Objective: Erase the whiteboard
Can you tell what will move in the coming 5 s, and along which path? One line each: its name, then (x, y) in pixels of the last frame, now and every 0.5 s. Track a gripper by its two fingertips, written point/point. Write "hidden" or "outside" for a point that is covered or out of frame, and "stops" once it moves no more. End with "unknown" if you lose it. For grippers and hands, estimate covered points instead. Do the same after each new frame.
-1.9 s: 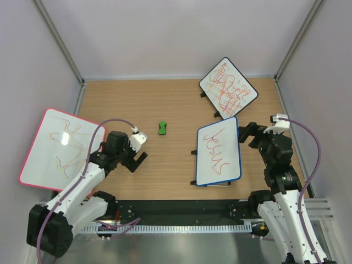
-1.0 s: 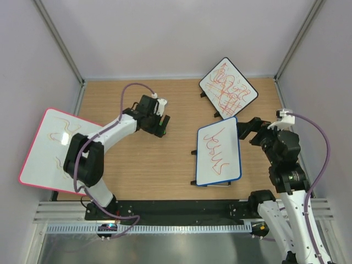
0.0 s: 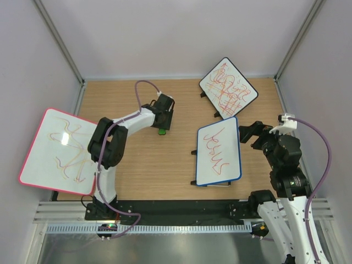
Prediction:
green eraser: (162, 128) (162, 128) (162, 128) (162, 127) (163, 127) (176, 126) (200, 133) (211, 130) (215, 129) (217, 131) (218, 134)
robot's left gripper: (157, 126)/(166, 128) (158, 127)/(165, 128) (159, 125)/(166, 126) (159, 127)/(165, 128) (160, 126)/(164, 127) (173, 121)/(177, 123) (203, 132)/(205, 135) (211, 128)/(213, 131) (217, 128)/(218, 131) (218, 129)/(219, 133) (216, 137)/(217, 140)
robot's right gripper: (241, 126)/(259, 130) (240, 127)/(259, 131) (240, 127)/(259, 131) (240, 127)/(259, 131) (240, 127)/(259, 131) (235, 134)/(251, 139) (232, 137)/(243, 141) (231, 140)/(239, 142) (234, 142)/(237, 143) stops

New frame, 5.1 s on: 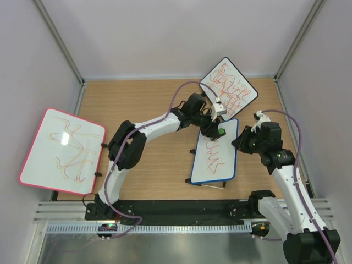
green eraser: (218, 134) (221, 130) (204, 138) (203, 138) (201, 138) (202, 145) (207, 150) (196, 143) (199, 145) (207, 154) (203, 150)
robot's left gripper: (219, 133)/(220, 137) (221, 130)/(223, 133) (205, 137)/(206, 140) (202, 138)/(204, 142) (202, 137)/(204, 140) (204, 145)/(205, 149) (209, 149)/(211, 153) (196, 139)/(198, 143) (200, 144)/(202, 147) (210, 156)/(212, 159) (203, 148)/(204, 152)

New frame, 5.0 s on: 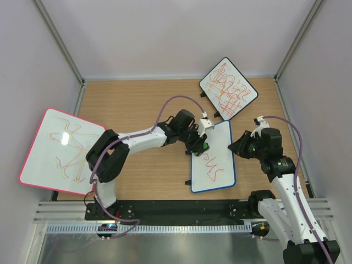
green eraser: (202, 149) (202, 139) (201, 133) (197, 145) (198, 141) (196, 141) (192, 149) (193, 147) (189, 144) (193, 153) (197, 166)
robot's left gripper: (202, 147)/(204, 151) (202, 138)/(204, 141) (201, 132)/(203, 135) (197, 146)/(199, 149) (197, 137)/(199, 140) (197, 139)/(199, 143) (194, 148)/(194, 152) (194, 144)/(194, 148) (190, 141)/(190, 145) (196, 150)/(196, 154) (201, 165)/(200, 170)

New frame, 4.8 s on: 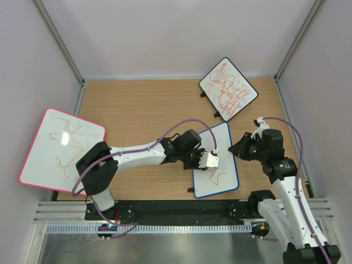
green eraser: (197, 166) (199, 167) (198, 157) (204, 166) (206, 170) (203, 159) (207, 164) (211, 170) (203, 162) (199, 160) (192, 165)
robot's left gripper: (200, 163)/(200, 168) (202, 165)/(201, 170) (197, 149)/(197, 153) (204, 164)/(204, 168) (206, 166)/(206, 170) (202, 153)/(203, 157) (208, 164)/(208, 168) (211, 169)/(212, 173) (201, 159)/(202, 163) (199, 159)/(200, 163) (190, 166)/(190, 170)

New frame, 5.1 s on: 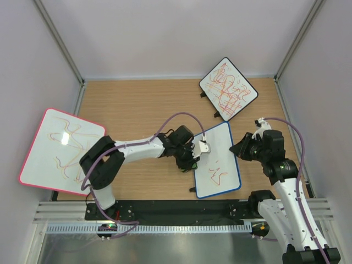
green eraser: (190, 167) (197, 154) (196, 154) (198, 160) (205, 176) (199, 168) (203, 164) (215, 160) (210, 167) (210, 171) (219, 170)
robot's left gripper: (190, 165)/(191, 169) (200, 149)/(201, 153) (194, 151)/(196, 156) (199, 159)/(199, 164) (206, 176)/(206, 180) (198, 164)/(198, 168) (201, 162)/(201, 166) (219, 156)/(220, 161) (207, 169)/(207, 173) (204, 171)/(204, 175) (225, 166)/(225, 171)

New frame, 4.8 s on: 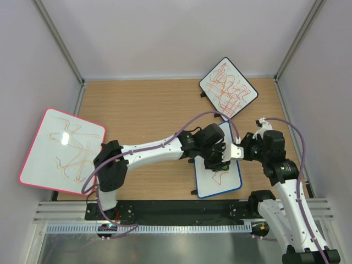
green eraser: (221, 168) (216, 173) (202, 178) (216, 168) (208, 170) (214, 169) (226, 170) (212, 181) (220, 174) (217, 177) (207, 185)
robot's left gripper: (221, 165)/(221, 170) (217, 171)/(217, 175) (202, 177)/(201, 182) (222, 163)/(222, 168) (207, 168)/(207, 173) (206, 169)/(206, 174) (232, 167)/(231, 172) (208, 180)/(208, 185) (216, 174)/(216, 179) (230, 170)/(229, 175) (204, 185)/(203, 189)

